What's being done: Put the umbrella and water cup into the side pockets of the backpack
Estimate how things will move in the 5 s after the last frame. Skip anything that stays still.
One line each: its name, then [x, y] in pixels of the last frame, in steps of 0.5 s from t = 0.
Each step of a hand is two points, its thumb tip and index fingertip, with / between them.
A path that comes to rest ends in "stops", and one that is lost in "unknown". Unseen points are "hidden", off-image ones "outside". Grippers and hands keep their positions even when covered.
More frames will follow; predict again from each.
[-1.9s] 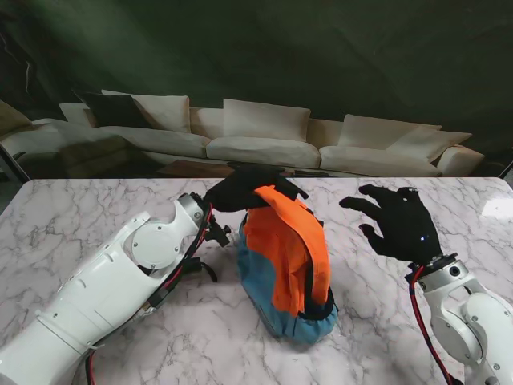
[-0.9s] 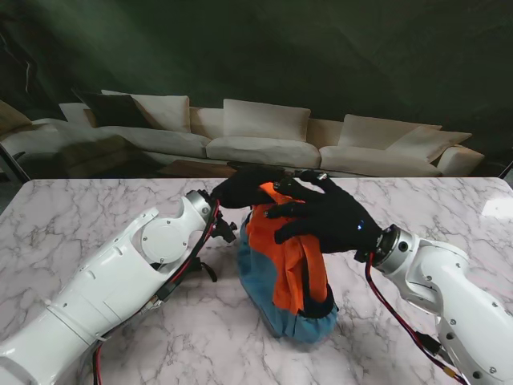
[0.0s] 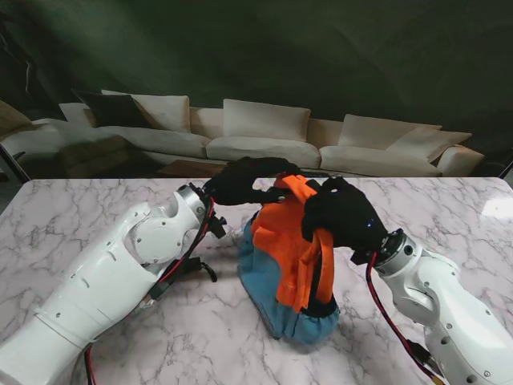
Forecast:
orange and blue backpack: [290, 261] [317, 246] [313, 247] [309, 244] [305, 239] [301, 235] [299, 235] [296, 236] [294, 233] [293, 229] [294, 228]
left hand: [285, 197]/[300, 172] [267, 189]/[277, 163] [263, 194]/[273, 169] [265, 204]/[273, 172] [268, 214]/[274, 174] [271, 225]/[274, 176] [279, 225]/[281, 183] [288, 225]/[288, 189] [288, 222]/[286, 192] [279, 218]/[276, 194] [275, 223]/[272, 198]
right hand: [309, 239]/[306, 210] [326, 202]/[325, 185] [315, 198]/[313, 181] [311, 192]/[307, 174] [310, 186]/[303, 168] [309, 180]/[299, 161] [305, 182]/[294, 163] [300, 185]/[288, 166] [295, 193]/[280, 167] [295, 204]/[280, 159] [315, 202]/[303, 141]

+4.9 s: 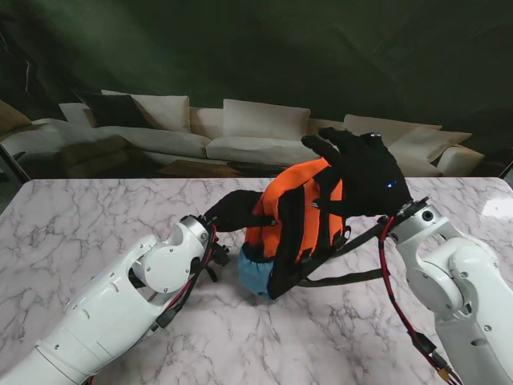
orange and blue backpack: [294, 227] [293, 229] [295, 238] [298, 247] [299, 253] stops
left hand: [276, 221]/[273, 197] [273, 227]/[271, 202] [269, 228]/[269, 203] [265, 229]/[266, 205] [257, 229]/[260, 204] [240, 231]/[243, 213] [233, 243]/[232, 235] [244, 256]/[245, 244] [249, 262]/[256, 250] [244, 260]/[253, 248] [220, 256]/[233, 231]
right hand: [313, 204]/[302, 140] [323, 199]/[306, 144] [314, 212]/[301, 165] [305, 226]/[296, 188] [300, 234]/[295, 201] stops

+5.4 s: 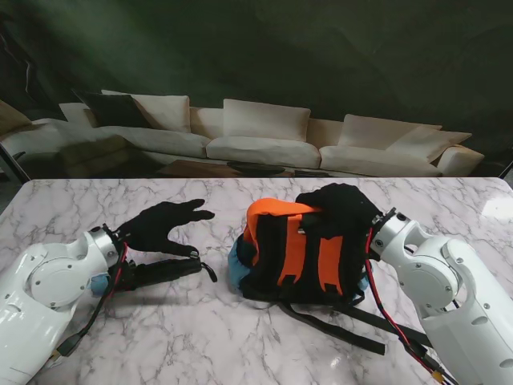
folded black umbrella: [147, 274] [147, 274] [147, 274] [147, 274] [147, 274] [148, 273] [148, 270] [142, 261] [141, 222] [165, 194] [211, 198]
left hand: [198, 254]/[214, 215] [162, 265]/[176, 220] [140, 278]/[152, 234] [137, 290]/[146, 250] [135, 293]/[144, 256] [134, 289]/[145, 262] [133, 283]/[145, 259] [130, 278]/[136, 252] [130, 241]/[132, 215] [156, 217]/[155, 189] [204, 223]/[204, 194]

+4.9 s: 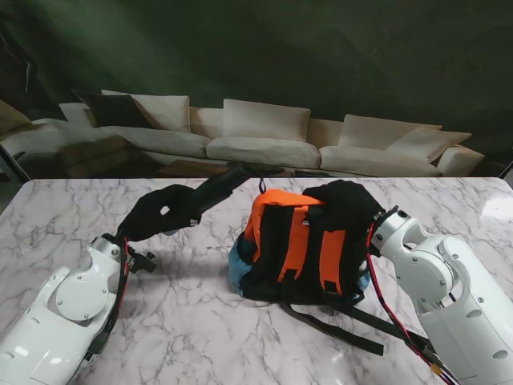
folded black umbrella: [204, 197] [243, 203] [247, 209] [246, 206] [245, 195] [250, 191] [252, 190] [254, 193] [258, 198] [263, 197] [265, 212]
left hand: [197, 221]/[197, 192] [234, 229]/[236, 199] [242, 239]/[242, 206] [244, 237]/[242, 203] [246, 227]/[241, 193] [253, 223]/[247, 190] [255, 223]/[248, 189] [259, 225]/[252, 192] [265, 229]/[256, 197] [269, 228]/[261, 197] [269, 241]/[262, 208]

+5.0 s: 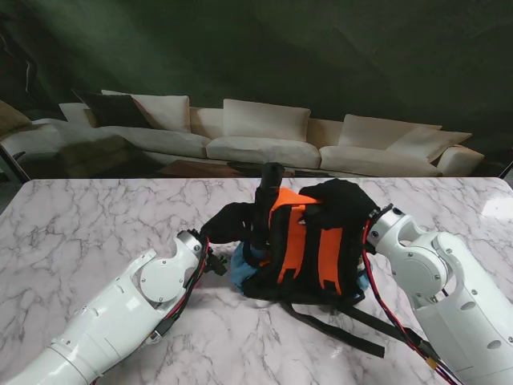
folded black umbrella: [265, 212] [248, 218] [244, 225] [236, 234] [227, 223] [228, 218] [236, 219] [241, 224] [243, 224] stops
left hand: [269, 241]/[262, 208] [255, 245]/[245, 209] [253, 251]/[242, 215] [249, 256]/[236, 224] [243, 243]/[229, 216] [244, 237]/[230, 210] [248, 240]/[235, 209] [248, 249]/[239, 216] [239, 242]/[238, 211] [248, 226]/[246, 198] [252, 224]/[251, 200]

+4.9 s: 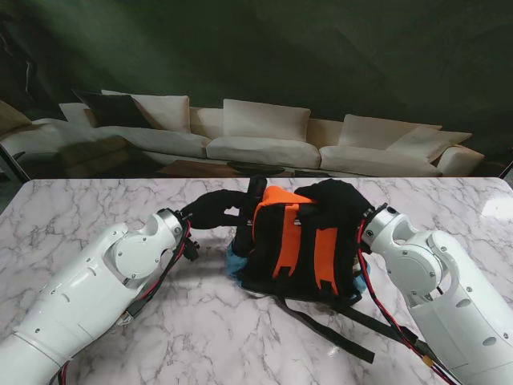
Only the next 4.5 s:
orange and blue backpack: [297, 247] [297, 248] [297, 248] [296, 247] [292, 245] [284, 242] stops
folded black umbrella: [246, 221] [248, 229] [246, 229] [245, 227] [241, 224] [230, 224] stops
left hand: [252, 222]/[251, 198] [252, 234]/[250, 212] [247, 239]/[245, 216] [223, 238]/[228, 204] [215, 218]/[217, 196] [216, 231]/[216, 216] [217, 231]/[216, 214] [216, 230]/[215, 213] [212, 226]/[211, 210] [210, 224]/[210, 213]
right hand: [295, 221]/[294, 192] [295, 222]/[294, 193] [294, 223]/[293, 194] [294, 222]/[293, 193] [289, 220]/[287, 190] [278, 216]/[277, 187] [277, 225]/[270, 188] [292, 185]/[285, 148] [346, 175]/[347, 147] [350, 211]/[353, 194]

